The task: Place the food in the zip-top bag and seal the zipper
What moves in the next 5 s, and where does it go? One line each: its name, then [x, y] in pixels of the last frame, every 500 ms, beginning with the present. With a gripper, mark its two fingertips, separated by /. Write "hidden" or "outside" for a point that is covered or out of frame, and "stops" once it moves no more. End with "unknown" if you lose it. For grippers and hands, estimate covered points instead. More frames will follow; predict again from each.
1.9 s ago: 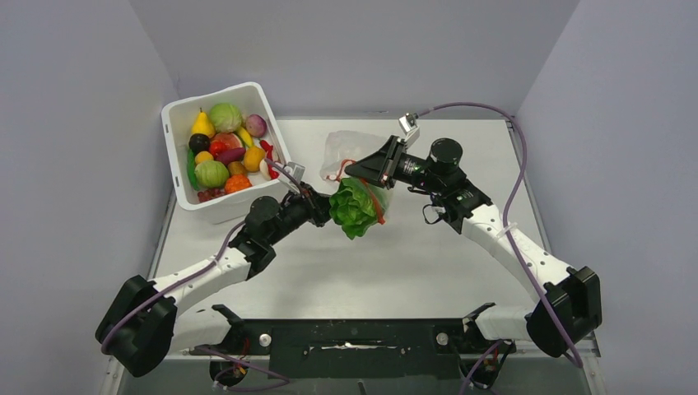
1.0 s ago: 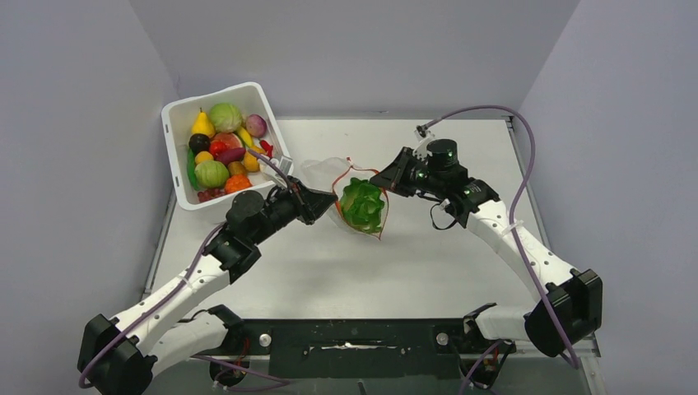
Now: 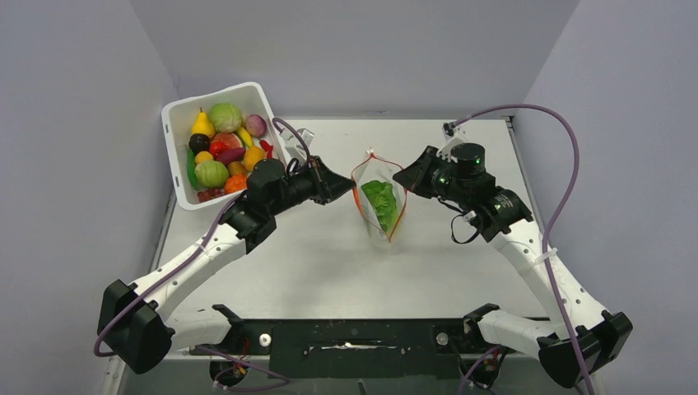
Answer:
clear zip-top bag with red zipper: [380, 197] [381, 202] [383, 207] [383, 208] [382, 208] [379, 201] [379, 201] [380, 201] [383, 201] [386, 204] [387, 210]
robot's left gripper: [354, 182]/[354, 182] [356, 182]/[356, 182] [346, 186]/[358, 187] [304, 168]/[322, 169] [230, 159]/[253, 153] [215, 165]/[238, 161] [198, 166]/[221, 162] [199, 173]/[220, 170] [198, 171]/[220, 168] [205, 172]/[218, 169] [206, 171]/[219, 169]

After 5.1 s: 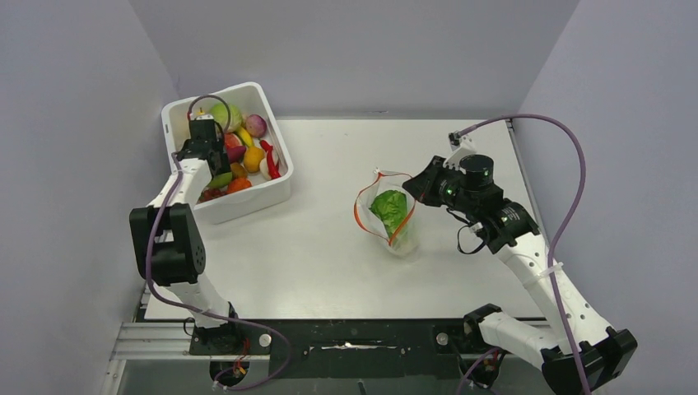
clear zip-top bag with red zipper: [387, 212] [386, 212] [385, 210] [379, 205] [374, 201] stops
leafy green lettuce: [392, 213] [390, 214] [390, 215] [384, 211] [381, 207] [380, 206] [377, 203] [375, 197] [373, 195] stops
round green cabbage: [217, 172] [221, 157] [249, 147] [293, 152] [334, 167] [357, 187] [368, 201] [372, 208] [372, 209] [368, 209] [366, 210]
robot's left gripper: [206, 171]/[219, 168] [209, 155]/[222, 152] [233, 146]/[246, 144] [280, 147]/[290, 147] [321, 168]/[327, 171] [342, 184]/[347, 188] [354, 199]/[360, 203] [365, 204]/[373, 209] [350, 192]/[366, 201] [319, 189]/[339, 196] [338, 205]/[339, 205]
robot's right gripper: [406, 184]/[406, 184] [404, 185]/[404, 185] [400, 182]/[400, 182] [390, 172]/[390, 172] [388, 170]/[388, 170] [386, 170]/[386, 170] [382, 172]/[382, 172] [373, 167]/[373, 167] stops

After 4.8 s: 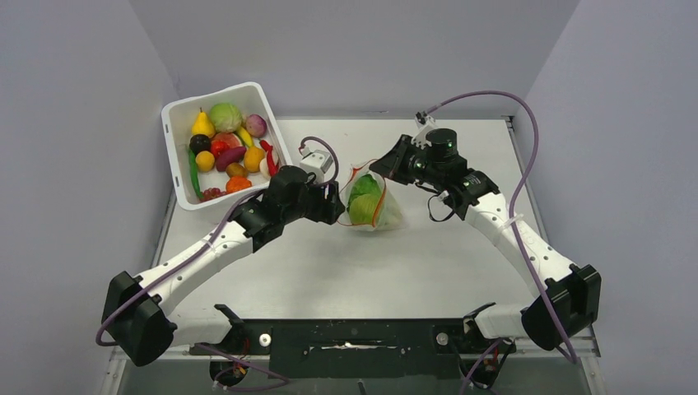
robot's left gripper: [328, 201]/[343, 207] [343, 200]/[343, 200] [346, 194]/[346, 194] [348, 187]/[348, 187] [350, 176]/[350, 176] [353, 170]/[353, 170] [340, 170]/[355, 175] [320, 168]/[339, 172] [265, 143]/[285, 142] [216, 151]/[234, 148] [194, 137]/[214, 133]
robot's right gripper: [372, 167]/[372, 167] [378, 174]/[386, 176] [374, 172]/[384, 173] [398, 172]/[398, 172] [407, 168]/[407, 168] [404, 174]/[404, 174] [398, 172]/[398, 172] stops

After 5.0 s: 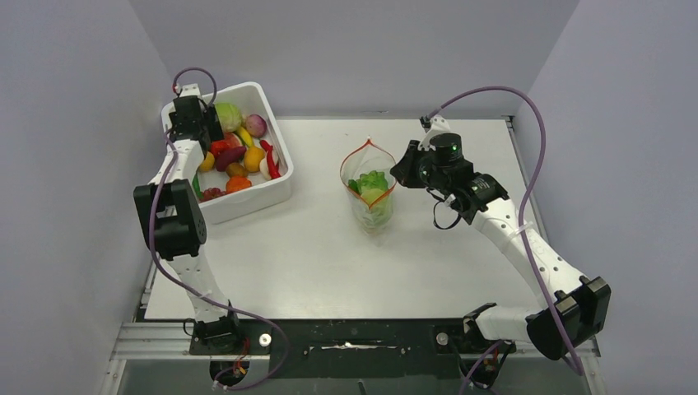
clear zip-top bag with red zipper: [369, 187] [369, 185] [371, 185] [372, 185] [372, 186] [371, 188] [369, 189] [364, 194] [360, 199] [356, 204] [357, 204]
leafy green lettuce: [369, 188] [369, 188] [370, 188] [370, 188] [371, 188] [370, 189] [370, 189] [364, 192] [359, 196] [354, 200] [354, 200]
round green cabbage: [374, 201] [374, 200] [375, 200] [376, 200] [376, 201] [375, 203] [374, 204] [371, 207] [368, 210] stops
dark round fruit: hidden hidden hidden hidden hidden [207, 142] [223, 157] [259, 163] [296, 169] [333, 174] [342, 181]
robot's left gripper: [193, 136]/[213, 132] [194, 133]/[213, 130] [192, 141]/[210, 137] [193, 146]/[209, 143] [198, 153]/[213, 149] [192, 146]/[208, 141] [217, 159]/[232, 153] [252, 150]/[268, 150] [305, 158]/[318, 164] [328, 169]/[341, 178] [337, 176]/[349, 186]
robot's right gripper: [394, 171]/[394, 171] [395, 170]/[395, 170] [397, 169]/[397, 169] [397, 169]/[397, 169] [397, 173]/[397, 173] [396, 175]/[396, 175] [392, 178]/[392, 178] [382, 180]/[382, 180] [378, 180]/[378, 180] stops

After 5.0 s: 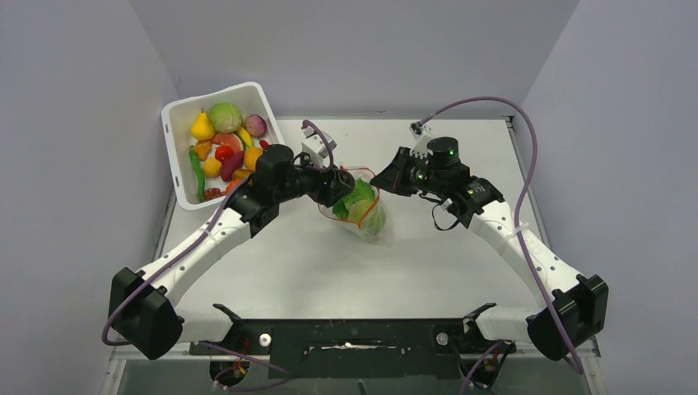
dark round fruit: [342, 181] [344, 184] [341, 203] [342, 204] [342, 204] [342, 204] [344, 202] [345, 199] stops
robot's left gripper: [337, 177]/[350, 187] [338, 178]/[351, 189] [335, 176]/[350, 189] [327, 171]/[345, 182] [277, 151]/[298, 155] [224, 153]/[242, 150] [196, 147]/[215, 143] [187, 139]/[208, 135] [189, 129]/[207, 128] [193, 117]/[206, 117] [195, 121]/[208, 120]
robot's right gripper: [373, 182]/[373, 182] [372, 181]/[372, 181] [370, 182]/[370, 182] [373, 182]/[373, 182] [374, 182]/[374, 182] [374, 182]/[374, 182] [377, 180]/[377, 180] [380, 174]/[380, 174] [378, 169]/[378, 169] stops

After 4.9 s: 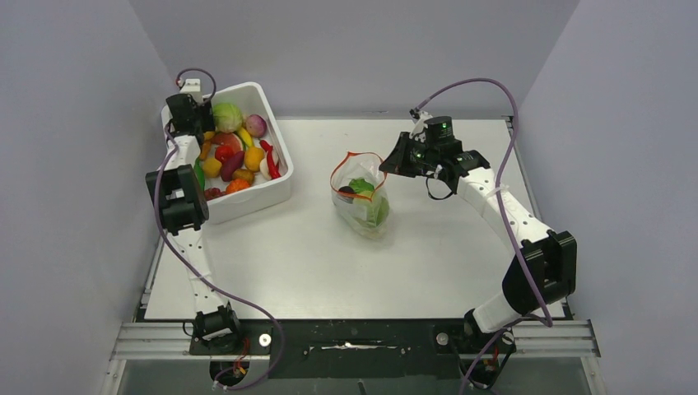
dark round fruit: [346, 195] [347, 195] [347, 195] [347, 197] [347, 198] [346, 199] [344, 202] [342, 204] stops
yellow pear: [205, 130] [206, 130] [206, 130] [212, 131] [213, 132] [224, 141] [259, 159] [282, 170] [315, 177] [344, 190] [343, 197]
pale green cabbage: [227, 118] [228, 118] [228, 118] [230, 119] [222, 120] hidden [196, 129] stops
robot's left gripper: [194, 119]/[208, 119] [194, 120]/[209, 119] [199, 119]/[210, 118] [203, 119]/[214, 118] [197, 120]/[208, 118] [215, 126]/[227, 124] [254, 142]/[265, 141] [278, 154]/[287, 156] [314, 160]/[321, 165] [345, 173]/[352, 179] [343, 180]/[351, 186]
robot's right gripper: [382, 168]/[382, 168] [383, 168]/[383, 168] [384, 167]/[384, 167] [386, 173]/[386, 173] [388, 177]/[388, 177] [385, 180]/[385, 180] [382, 184]/[382, 184] [376, 186]/[376, 186] [372, 187]/[372, 187] stops

